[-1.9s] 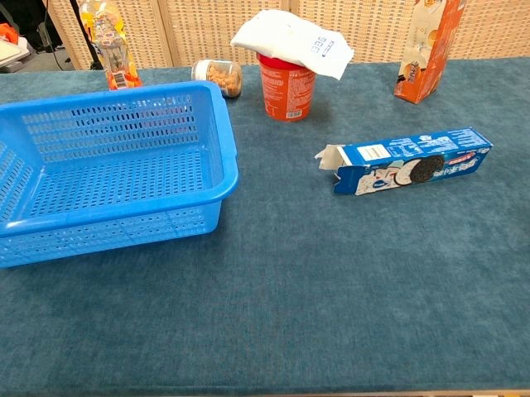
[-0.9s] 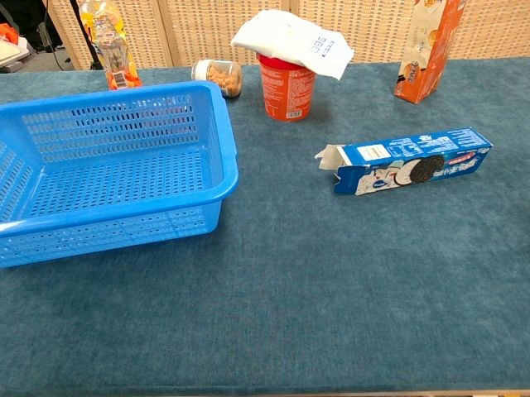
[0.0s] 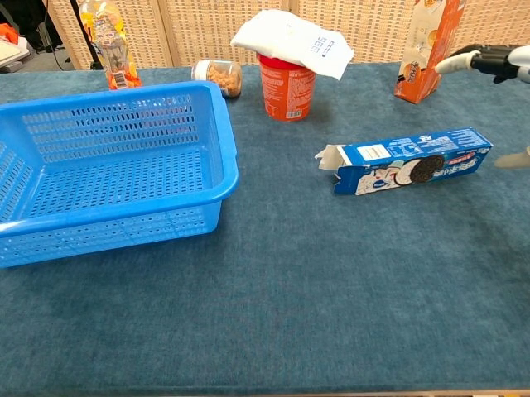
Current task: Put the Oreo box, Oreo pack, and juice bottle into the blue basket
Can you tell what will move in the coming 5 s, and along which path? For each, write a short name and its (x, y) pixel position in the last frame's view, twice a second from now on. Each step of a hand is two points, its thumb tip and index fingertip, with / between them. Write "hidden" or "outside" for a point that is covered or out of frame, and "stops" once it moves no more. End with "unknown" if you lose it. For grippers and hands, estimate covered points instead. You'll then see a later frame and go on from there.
blue Oreo box with open flaps: (407, 162) (407, 162) (407, 162) (408, 163) (420, 168) (417, 140) (396, 112) (329, 99) (282, 121) (264, 137) (247, 144)
right robot hand: (496, 163)/(436, 69) (460, 171)/(406, 93) (435, 186)/(384, 114) (419, 195)/(381, 140) (417, 188)/(399, 148) (410, 162)/(394, 117) (390, 137)/(374, 87) (332, 125)/(312, 72) (291, 147)/(268, 93) (273, 161)/(249, 107) (257, 167)/(233, 112)

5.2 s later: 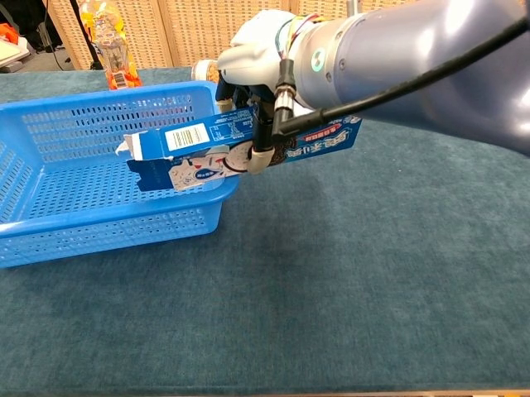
blue Oreo box with open flaps: (241, 146) (222, 141) (181, 136) (139, 149) (135, 162) (149, 173) (122, 180) stops
right robot hand: (251, 170)/(227, 113) (234, 166)/(209, 108) (194, 165)/(172, 106) (156, 176)/(135, 115) (143, 174)/(116, 103) (142, 160)/(106, 74) (193, 103)/(161, 18) (294, 73)/(269, 0) (409, 76)/(391, 0) outside outside

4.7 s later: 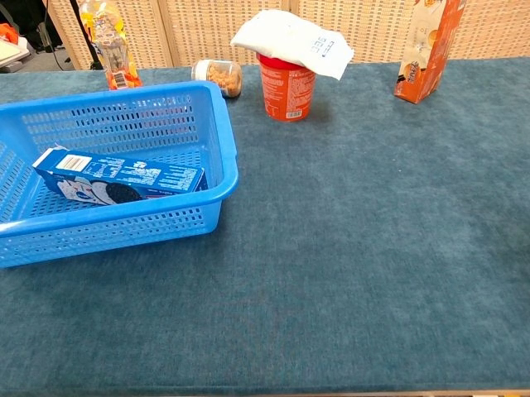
left robot hand: outside outside outside outside outside (0, 48)/(29, 22) (19, 60)/(45, 35) (42, 72)/(64, 48) (63, 82)/(86, 60) (78, 93)/(101, 74) (84, 101)/(107, 84)

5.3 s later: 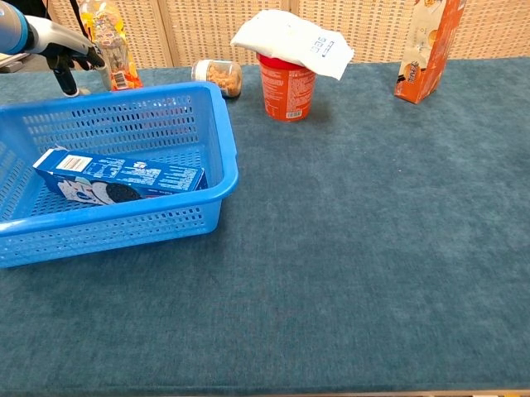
blue and pink Oreo pack: (128, 118) (128, 118) (128, 118) (128, 118) (128, 118) (128, 118) (130, 117) (135, 114) (139, 103) (138, 79) (134, 52)
left robot hand: (85, 104)/(109, 88) (85, 104)/(108, 88) (84, 100)/(106, 81) (84, 99)/(105, 79) (84, 107)/(107, 88) (88, 116)/(110, 96) (95, 122)/(114, 101) (102, 116)/(115, 95) (109, 100)/(122, 78) (111, 68)/(123, 45) (106, 33)/(117, 10)

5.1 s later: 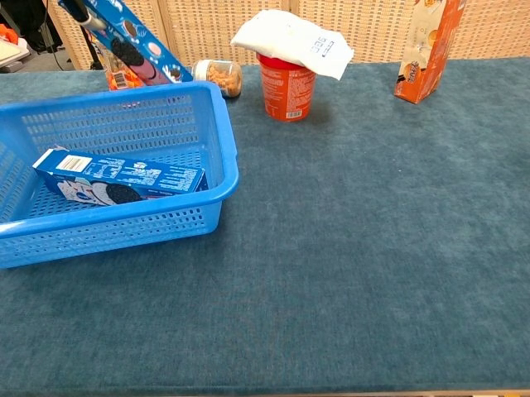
blue and pink Oreo pack: (133, 47) (149, 16) (185, 9) (188, 31) (152, 49) (102, 67) (69, 106) (87, 147) (101, 155) stops
left robot hand: (105, 26)/(116, 3) outside outside (129, 9)/(149, 0) (98, 13)/(119, 0) (48, 33)/(82, 1) (18, 56)/(70, 3) outside outside outside outside

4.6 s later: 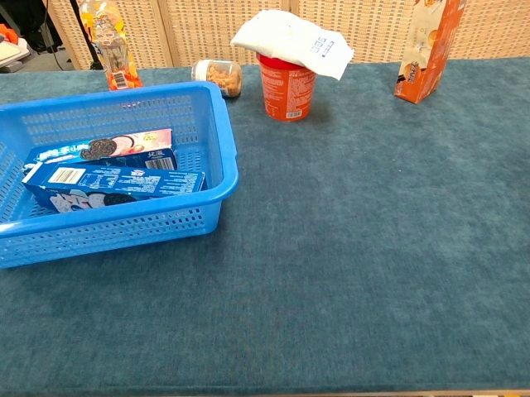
orange juice bottle: (112, 46) (112, 46) (112, 46) (112, 46) (112, 46) (113, 46) (114, 46) (113, 46) (113, 46) (115, 46) (124, 46)
left robot hand: outside outside (30, 40)/(9, 2) (54, 53)/(36, 13) (89, 64)/(72, 26) (110, 64)/(92, 25) (109, 56)/(91, 13) (102, 49)/(88, 8) (97, 43)/(88, 11) (100, 47)/(90, 16) (112, 55)/(104, 24)

